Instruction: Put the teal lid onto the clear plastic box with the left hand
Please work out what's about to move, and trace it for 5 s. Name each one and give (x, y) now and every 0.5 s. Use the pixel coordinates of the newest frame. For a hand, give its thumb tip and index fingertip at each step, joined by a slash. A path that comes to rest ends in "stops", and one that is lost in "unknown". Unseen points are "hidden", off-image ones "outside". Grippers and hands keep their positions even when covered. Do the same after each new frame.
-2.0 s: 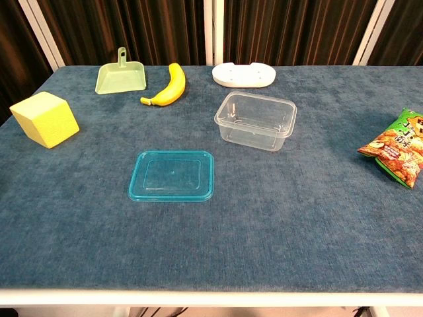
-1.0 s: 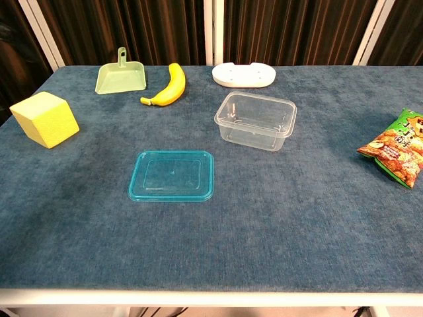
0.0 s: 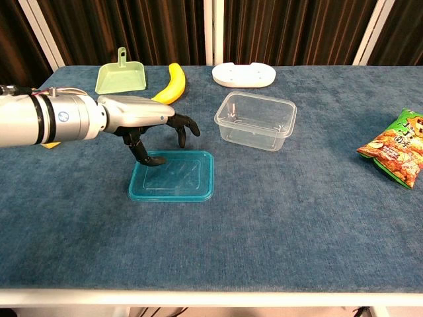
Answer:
teal plastic lid: (172, 175) (169, 189) (165, 201) (165, 201) (165, 201) (165, 201) (165, 202) (196, 138) (235, 110) (256, 111) (259, 111)
left robot hand: (165, 161)/(199, 135) (168, 179)/(208, 151) (154, 197)/(207, 152) (136, 218)/(196, 165) (133, 227)/(194, 169) (133, 228)/(194, 172) (133, 228)/(191, 174) (166, 164)/(220, 112) (209, 134)/(252, 87) (235, 133)/(268, 91) (239, 133)/(271, 93)

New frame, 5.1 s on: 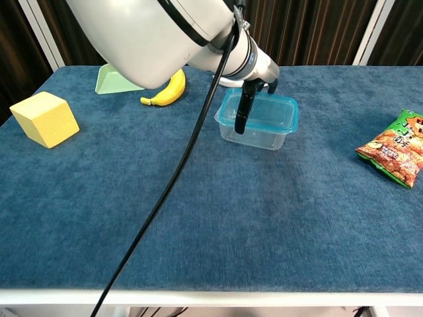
left robot hand: (239, 133)/(271, 93) (238, 133)/(272, 95) (239, 132)/(272, 95) (240, 133)/(273, 96) (239, 135)/(272, 97) (237, 134)/(270, 95) (227, 134)/(260, 98) (223, 141)/(258, 105) (224, 143)/(266, 106) (205, 156)/(248, 117) (210, 161)/(253, 122)

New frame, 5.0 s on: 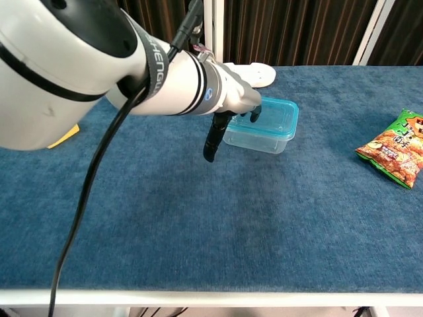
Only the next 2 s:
left robot hand: (210, 161)/(253, 122) (242, 168)/(288, 129) (237, 172)/(284, 132) (229, 153)/(272, 110) (147, 98)/(178, 41)

